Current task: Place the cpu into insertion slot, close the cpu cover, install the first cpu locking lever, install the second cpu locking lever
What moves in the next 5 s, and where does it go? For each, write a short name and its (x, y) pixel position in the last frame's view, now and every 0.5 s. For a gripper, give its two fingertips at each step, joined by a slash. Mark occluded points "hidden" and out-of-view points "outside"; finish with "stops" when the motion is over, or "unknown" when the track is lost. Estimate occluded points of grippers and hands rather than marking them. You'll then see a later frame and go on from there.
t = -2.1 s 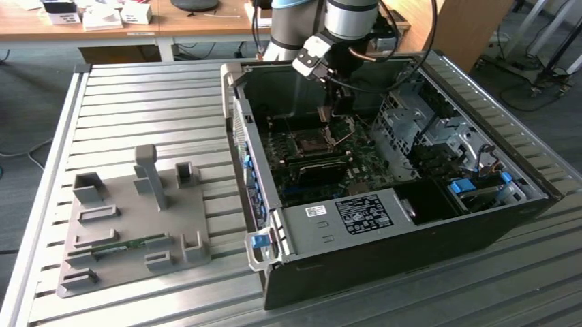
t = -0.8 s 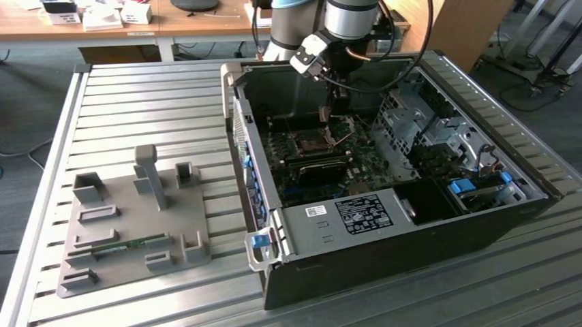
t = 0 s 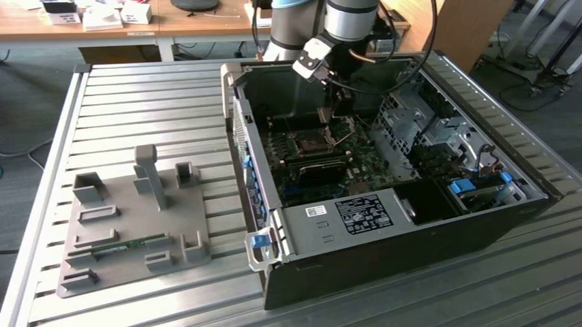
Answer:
square CPU chip: (325, 114) (324, 115) (324, 116) (323, 117) (321, 117) (320, 117) (319, 119) (317, 121) (316, 124) stops
black robot gripper: (326, 109)/(330, 120) (325, 110)/(330, 120) (324, 111)/(330, 121) (323, 111)/(329, 121) (321, 112)/(328, 122) (320, 113)/(327, 123) (319, 114)/(326, 124) (318, 116)/(324, 126) (316, 118)/(322, 128) stops

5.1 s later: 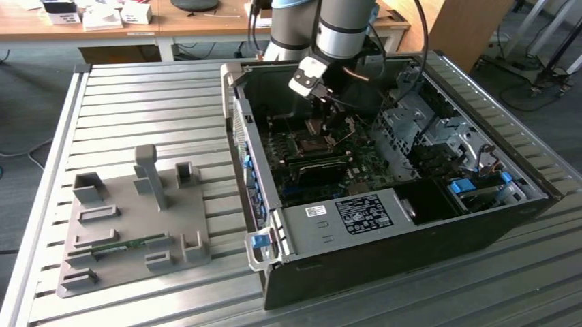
square CPU chip: (314, 126) (312, 128) (311, 129) (310, 130) (309, 131) (308, 134) (307, 135) stops
black robot gripper: (315, 121)/(320, 131) (313, 122)/(319, 132) (312, 124)/(317, 134) (311, 125)/(316, 135) (311, 126)/(315, 136) (310, 128)/(314, 138) (309, 130)/(314, 140) stops

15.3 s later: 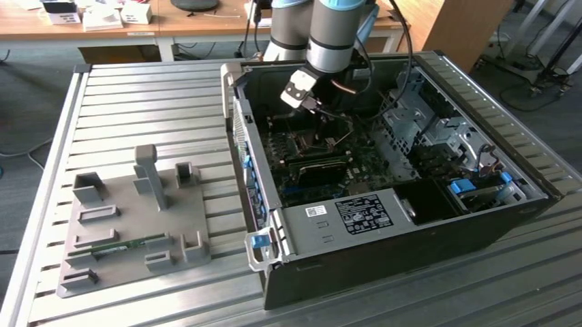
black robot gripper: (308, 125)/(314, 141) (309, 124)/(314, 139) (309, 123)/(315, 138) (310, 122)/(315, 136) (310, 120)/(315, 135) (310, 120)/(315, 133) stops

